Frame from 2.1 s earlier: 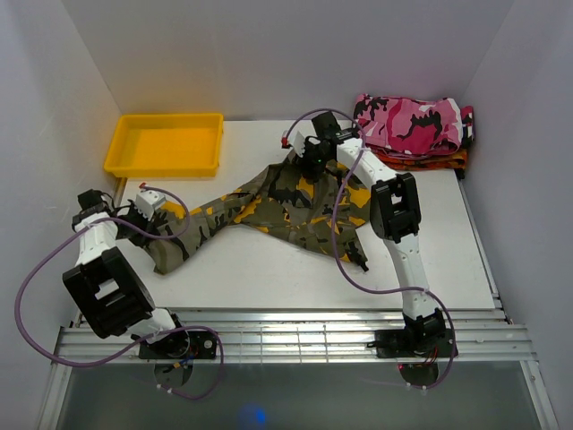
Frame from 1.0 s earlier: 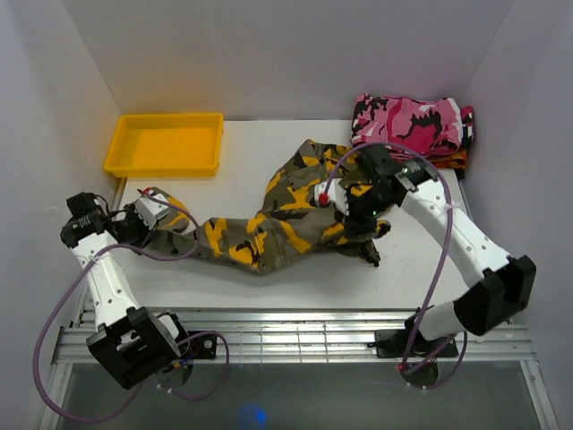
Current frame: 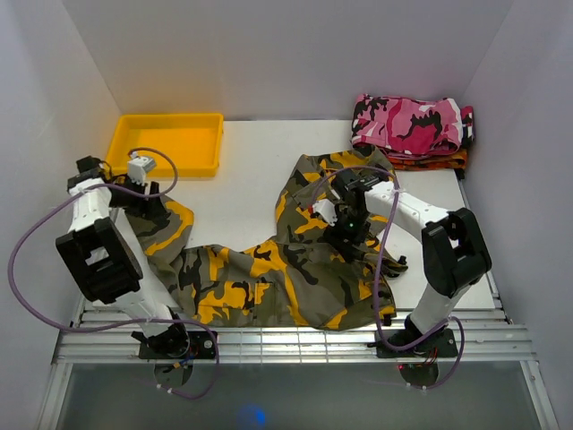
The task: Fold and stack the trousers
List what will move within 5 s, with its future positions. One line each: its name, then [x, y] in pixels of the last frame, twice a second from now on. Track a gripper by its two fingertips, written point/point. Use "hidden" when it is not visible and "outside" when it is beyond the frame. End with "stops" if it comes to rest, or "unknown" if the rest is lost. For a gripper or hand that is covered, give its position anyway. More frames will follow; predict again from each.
orange and olive camouflage trousers: [296, 254] [306, 254] [308, 252] [310, 257] stops
robot's left gripper: [153, 207]/[168, 213] [186, 218]/[199, 223] [185, 186]/[185, 186] [144, 245]/[153, 241] [150, 211]/[161, 219] [186, 224]/[188, 237] [190, 234]/[190, 234] [97, 207]/[97, 207] [64, 232]/[64, 232] [60, 240]/[60, 240] [90, 239]/[100, 232]
robot's right gripper: [347, 261]/[354, 245] [383, 262]/[395, 251] [393, 260]/[405, 250] [395, 256]/[407, 246] [395, 252]/[406, 241] [391, 244]/[401, 233] [392, 245]/[401, 235] [392, 247]/[400, 237] [391, 244]/[399, 235] [393, 241]/[401, 232] [397, 236]/[405, 227]

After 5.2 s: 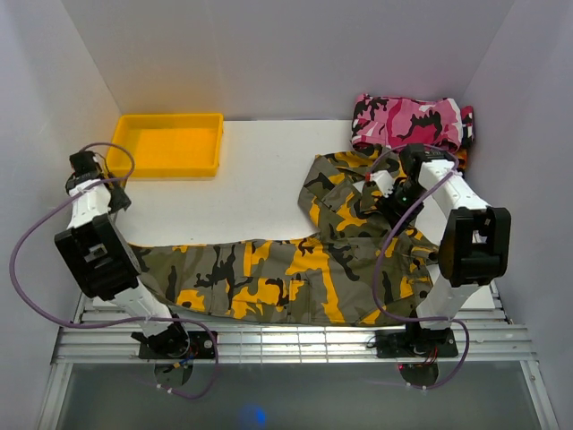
robot's left gripper: [105, 219]/[122, 209] [97, 234]/[120, 230] [125, 246]/[144, 245] [167, 200]/[183, 206] [170, 210]/[186, 211] [172, 219]/[188, 219] [174, 182]/[187, 184] [263, 143]/[275, 154] [312, 160]/[321, 169] [289, 157]/[301, 171] [276, 183]/[288, 196]
robot's right gripper: [396, 234]/[404, 225] [399, 258]/[406, 249] [409, 280]/[416, 273] [437, 240]/[452, 229] [333, 177]/[348, 159] [324, 189]/[330, 183] [338, 201]/[338, 201] [359, 252]/[364, 223] [397, 228]/[423, 212] [409, 224]/[427, 237] [403, 209]/[410, 229]

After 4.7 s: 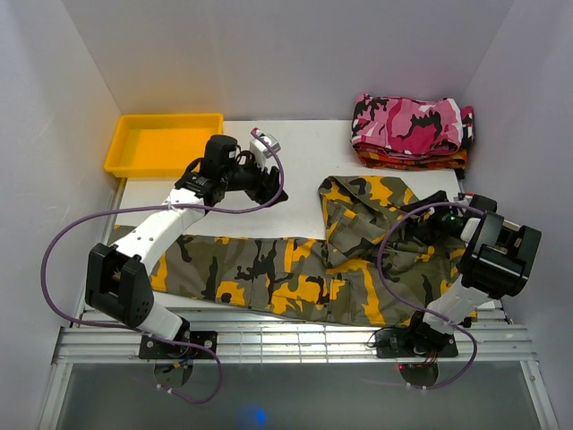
orange and olive camouflage trousers: [315, 265] [314, 262] [314, 259] [309, 256] [307, 256] [302, 254] [301, 256] stops
robot's left gripper: [275, 184]/[288, 197] [269, 186]/[282, 199] [234, 178]/[249, 187] [233, 168]/[250, 186] [249, 155]/[254, 159] [213, 135]/[213, 135] [174, 167]/[174, 167] [156, 203]/[156, 203] [160, 200]/[175, 191] [146, 190]/[156, 212] [182, 189]/[184, 211]
robot's right gripper: [402, 208]/[407, 228] [407, 196]/[407, 196] [363, 125]/[363, 125] [268, 129]/[268, 129] [244, 145]/[244, 145] [327, 133]/[340, 126] [368, 215]/[379, 208] [371, 217]/[382, 208] [379, 228]/[387, 222] [382, 233]/[393, 224] [389, 238]/[399, 229]

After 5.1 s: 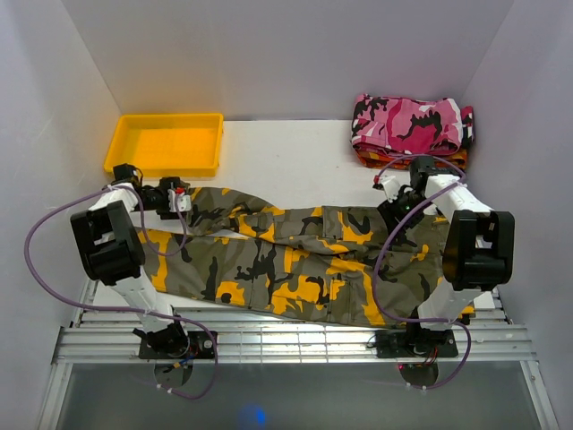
robot's left gripper: [185, 187]/[187, 209] [186, 206]/[186, 207] [175, 188]/[175, 215] [193, 199]/[187, 223] [186, 213]/[185, 215] [182, 205]/[182, 205] [184, 196]/[175, 221] [178, 207]/[178, 207] [168, 199]/[168, 199] [177, 210]/[167, 236] [178, 195]/[169, 216]
robot's right gripper: [391, 238]/[401, 230] [396, 239]/[406, 231] [397, 239]/[407, 232] [397, 235]/[407, 228] [401, 239]/[411, 234] [406, 238]/[415, 234] [405, 238]/[415, 233] [405, 237]/[415, 232] [411, 231]/[419, 229] stops

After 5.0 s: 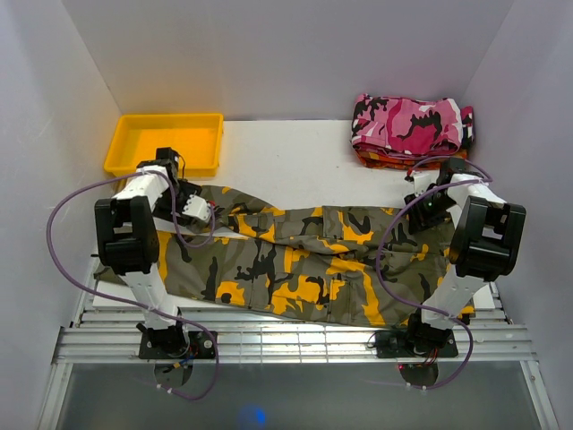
robot's left gripper: [177, 197]/[167, 218] [187, 188]/[177, 211] [187, 195]/[176, 215] [178, 205]/[178, 205] [172, 190]/[172, 190] [159, 185]/[159, 185] [187, 210]/[187, 210] [181, 207]/[181, 207] [176, 203]/[176, 203] [166, 192]/[166, 192] [161, 204]/[161, 204]
robot's right gripper: [411, 232]/[420, 230] [410, 234]/[420, 231] [411, 233]/[420, 230] [414, 233]/[422, 231] [416, 233]/[423, 230] [419, 230]/[426, 228] [414, 226]/[428, 218] [375, 217]/[383, 203] [373, 217]/[375, 214] [400, 192]/[401, 192] [429, 212]/[429, 212]

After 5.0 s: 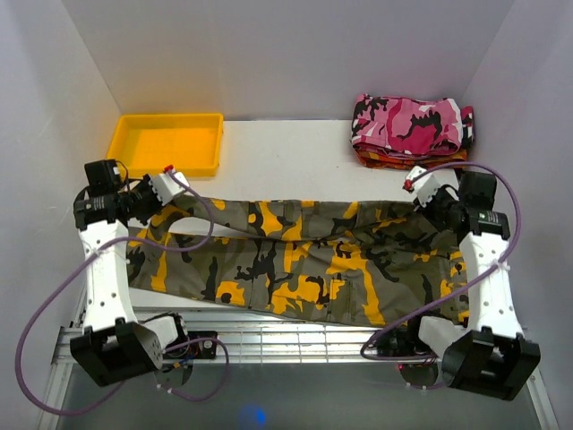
orange and olive camouflage trousers: [301, 259] [301, 254] [301, 252] [301, 252] [299, 253] [299, 254] [299, 254] [298, 249] [297, 237] [294, 233] [295, 239]
robot's left gripper: [162, 201]/[162, 201] [166, 191]/[166, 191] [159, 168]/[179, 184] [160, 193]/[175, 195] [142, 219]/[158, 219] [138, 200]/[161, 202] [131, 203]/[149, 201] [144, 186]/[144, 186] [145, 59]/[145, 59] [139, 72]/[139, 72] [151, 98]/[151, 98]
robot's right gripper: [427, 212]/[427, 211] [420, 203]/[420, 202] [405, 195]/[420, 185] [404, 204]/[413, 198] [407, 240]/[416, 235] [406, 229]/[417, 223] [405, 223]/[417, 216] [408, 229]/[420, 223] [408, 229]/[420, 223] [402, 221]/[418, 212] [370, 187]/[383, 172]

